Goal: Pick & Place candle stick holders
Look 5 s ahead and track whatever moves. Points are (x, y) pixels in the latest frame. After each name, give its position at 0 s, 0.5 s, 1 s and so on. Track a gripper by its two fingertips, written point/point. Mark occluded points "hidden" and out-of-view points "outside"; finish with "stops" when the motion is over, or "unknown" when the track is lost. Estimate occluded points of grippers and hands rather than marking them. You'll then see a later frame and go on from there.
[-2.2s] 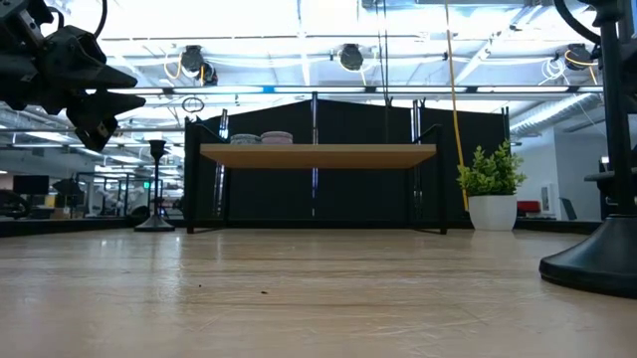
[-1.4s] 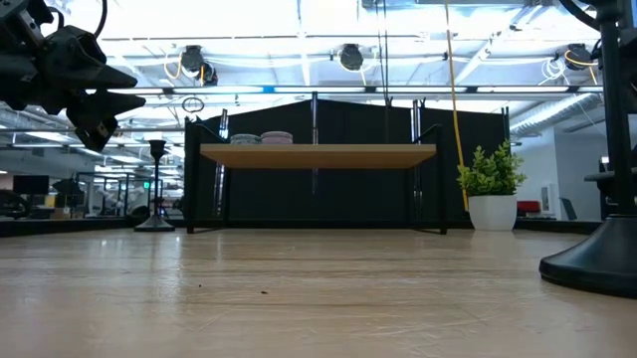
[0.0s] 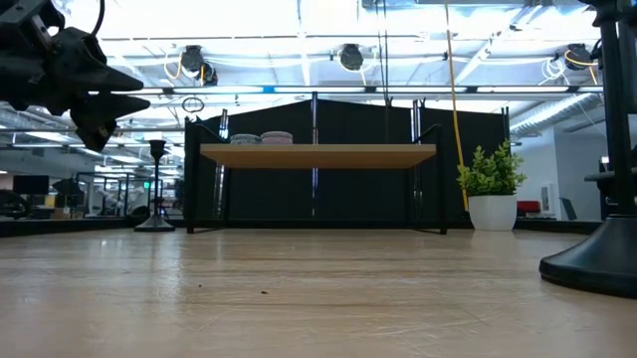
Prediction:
robot's left gripper: (149, 103)/(142, 87) (149, 103)/(142, 87) (149, 103)/(142, 87) (149, 103)/(142, 87) (149, 103)/(142, 87) (148, 103)/(142, 87) (149, 103)/(142, 87) (149, 102)/(142, 86) (152, 76)/(144, 58) (157, 61)/(151, 43) (161, 70)/(157, 53)
robot's right gripper: outside outside outside outside outside outside outside outside (590, 113)/(602, 131) (413, 78)/(425, 114) (327, 59)/(338, 88)

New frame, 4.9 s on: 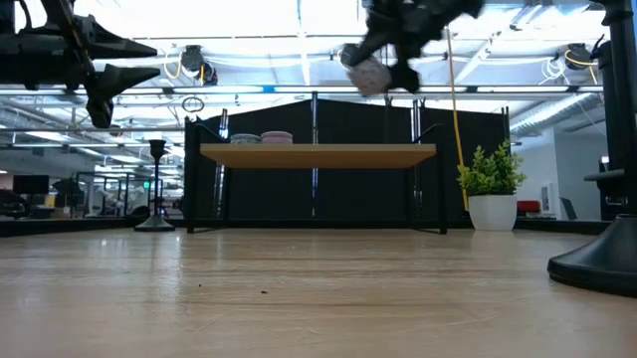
speckled white ceramic bowl: (369, 77) (310, 91) (312, 130) (312, 135) (302, 134) (302, 134) (302, 134) (280, 133) (268, 132) stops
robot's left gripper: (160, 69)/(157, 52) (161, 73)/(159, 57) (161, 76)/(160, 61) (161, 77)/(160, 62) (161, 78)/(160, 62) (161, 81)/(161, 66) (161, 81)/(161, 66) (161, 84)/(161, 70) (162, 81)/(162, 66) (205, 75)/(208, 62) (266, 95)/(273, 88)
robot's right gripper: (344, 60)/(354, 90) (282, 91)/(296, 111) (292, 130)/(306, 141) (292, 138)/(306, 147) (280, 129)/(296, 139) (300, 99)/(315, 107) (326, 140)/(326, 140) (296, 136)/(296, 136) (297, 128)/(297, 128) (314, 93)/(314, 93) (385, 52)/(385, 52)

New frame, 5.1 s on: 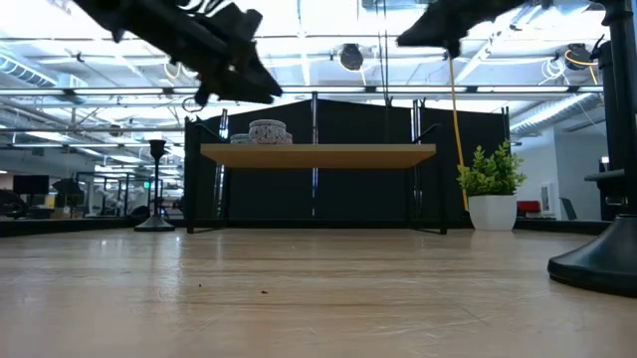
speckled white ceramic bowl: (268, 132) (268, 132) (254, 135) (248, 136) stops
robot's left gripper: (275, 98)/(282, 91) (288, 111)/(298, 108) (266, 131)/(277, 130) (279, 84)/(288, 76) (205, 38)/(214, 30) (175, 70)/(186, 66) (158, 114)/(169, 114) (150, 132)/(165, 132) (141, 138)/(160, 139) (143, 158)/(161, 160) (151, 160)/(153, 160)
robot's right gripper: (398, 40)/(398, 40) (426, 37)/(426, 37) (426, 38)/(426, 38) (428, 51)/(428, 51) (430, 56)/(430, 56) stops

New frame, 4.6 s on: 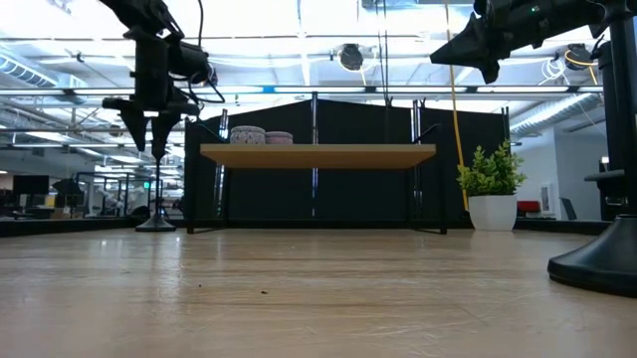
black candlestick holder: (157, 187) (156, 187) (90, 156) (139, 112) (285, 64) (355, 52) (375, 64) (381, 72) (377, 76) (379, 81) (384, 87)
robot's left gripper: (144, 159)/(159, 161) (143, 159)/(145, 159) (101, 112)/(101, 112) (117, 64)/(117, 64) outside outside (352, 19)/(352, 19) (349, 25)/(349, 25) (345, 28)/(345, 28) (345, 32)/(347, 29) (317, 30)/outside
robot's right gripper: (430, 56)/(430, 56) (430, 56)/(430, 56) (430, 56)/(430, 56) (430, 56)/(430, 56) (430, 43)/(430, 43) outside/(418, 8) (394, 5)/(383, 33) (356, 30)/(349, 52) (353, 45)/(351, 53) (354, 55)/(354, 56) (365, 64)/(365, 64)

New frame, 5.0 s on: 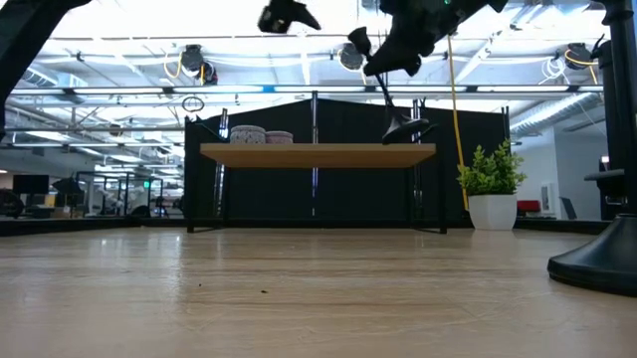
black candlestick holder: (384, 87) (385, 93) (386, 100) (386, 107) (385, 114) stops
robot's left gripper: (317, 30)/outside (279, 38)/(294, 26) (272, 59)/(287, 50) (271, 63)/(285, 54) (275, 62)/(290, 53) (275, 62)/(290, 53) (274, 60)/(289, 50) (271, 40)/(288, 26) outside outside outside
robot's right gripper: (365, 64)/(365, 64) (366, 68)/(366, 69) (367, 100)/(367, 100) (372, 112)/(373, 112) (372, 121)/(374, 122) (371, 120)/(382, 126) (394, 97)/(410, 108) (435, 62)/(441, 78) (451, 67)/(452, 68) stops

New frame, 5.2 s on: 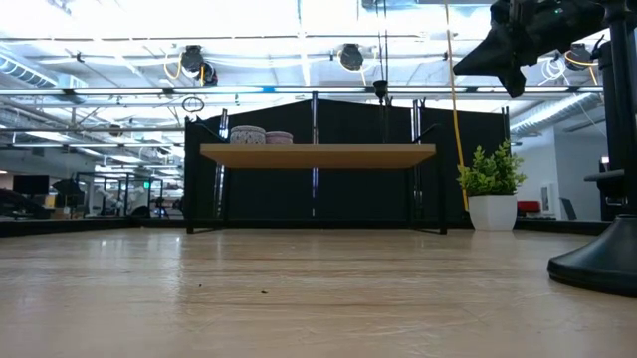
black candlestick holder: hidden hidden hidden hidden hidden hidden hidden (201, 15) (336, 11) stops
robot's right gripper: (453, 66)/(453, 66) (453, 66)/(453, 66) (453, 66)/(453, 66) (448, 55)/(448, 55) (447, 51)/(447, 51) (447, 52)/(447, 52) (446, 52)/(446, 52) (437, 23)/(437, 23) outside outside outside

